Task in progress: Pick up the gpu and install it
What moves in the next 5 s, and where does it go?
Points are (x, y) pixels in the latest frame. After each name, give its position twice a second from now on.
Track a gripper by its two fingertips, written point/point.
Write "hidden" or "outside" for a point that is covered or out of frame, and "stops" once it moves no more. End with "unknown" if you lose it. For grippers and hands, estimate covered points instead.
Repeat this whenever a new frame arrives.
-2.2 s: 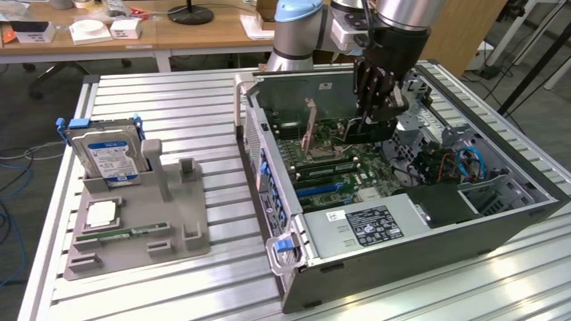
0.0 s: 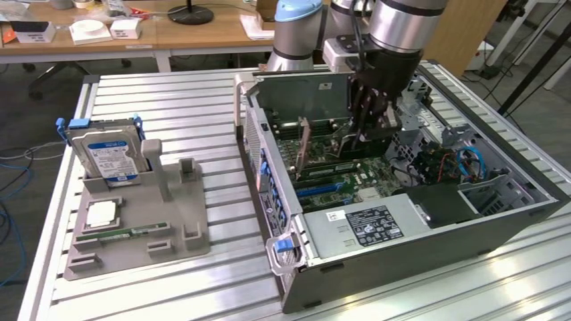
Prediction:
graphics card: (345, 150) (343, 153) (341, 157) (339, 160) (337, 163) (336, 164) (334, 166) (332, 169) (331, 172) (329, 174) (327, 175)
robot gripper: (361, 142)/(360, 136) (359, 146)/(357, 140) (356, 150)/(354, 144) (354, 153)/(352, 147) (352, 156)/(350, 150) (350, 157)/(348, 152) (348, 159)/(347, 154) (345, 162)/(343, 157) (342, 165)/(340, 160) (340, 167)/(338, 162) (337, 169)/(335, 164)

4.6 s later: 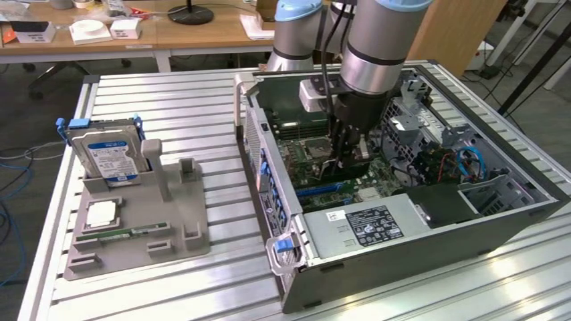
robot gripper: (339, 168)/(337, 162) (337, 170)/(335, 165) (335, 172)/(333, 166) (334, 172)/(332, 167) (333, 173)/(331, 168) (332, 174)/(330, 169) stops

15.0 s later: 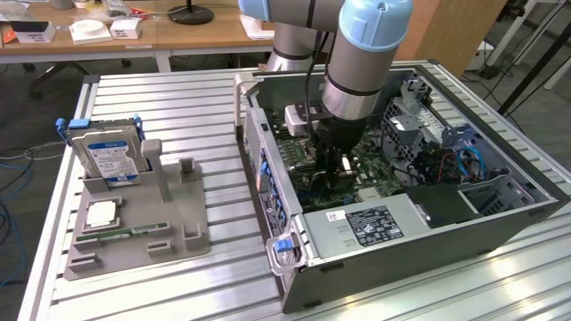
robot gripper: (328, 188)/(322, 174) (330, 186)/(322, 169) (331, 181)/(323, 163) (333, 175)/(324, 156) (332, 173)/(325, 157) (331, 170)/(325, 158) (330, 168)/(326, 160) stops

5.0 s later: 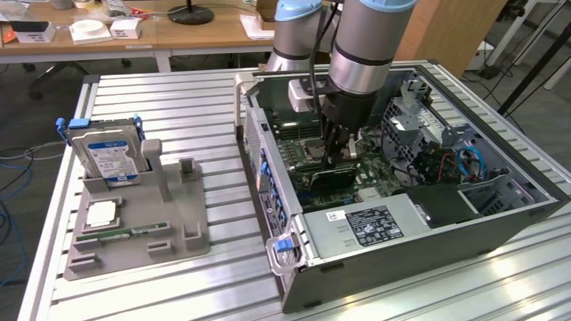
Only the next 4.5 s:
robot gripper: (328, 165)/(327, 161) (328, 169)/(327, 165) (327, 171)/(327, 168) (327, 171)/(327, 168) (327, 168)/(326, 165) (325, 165)/(324, 162) (320, 166)/(319, 162) (314, 166)/(313, 162) (308, 167)/(307, 163) (302, 166)/(301, 162)

